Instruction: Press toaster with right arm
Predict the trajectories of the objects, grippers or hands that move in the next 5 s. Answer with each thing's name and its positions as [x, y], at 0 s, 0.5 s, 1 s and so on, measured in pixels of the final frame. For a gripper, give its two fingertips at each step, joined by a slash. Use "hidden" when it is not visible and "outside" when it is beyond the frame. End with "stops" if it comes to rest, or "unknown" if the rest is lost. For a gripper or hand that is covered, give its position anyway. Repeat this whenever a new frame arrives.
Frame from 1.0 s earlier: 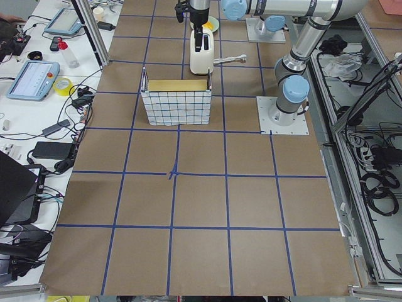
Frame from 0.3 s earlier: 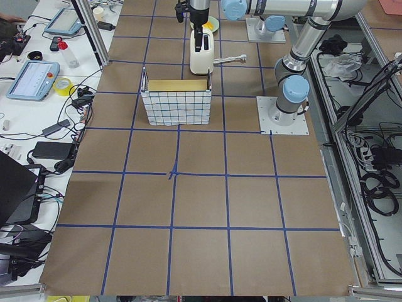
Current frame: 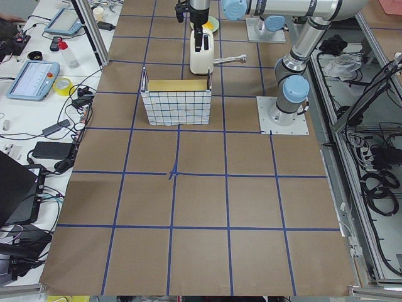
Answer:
right gripper: outside outside [201, 14]/[201, 13] [201, 20]/[201, 18] [201, 25]/[201, 24] [202, 30]/[202, 29] [202, 33]/[202, 32] [202, 36]/[202, 35] [202, 38]/[202, 37] [201, 28]/[201, 27] [201, 20]/[201, 19]

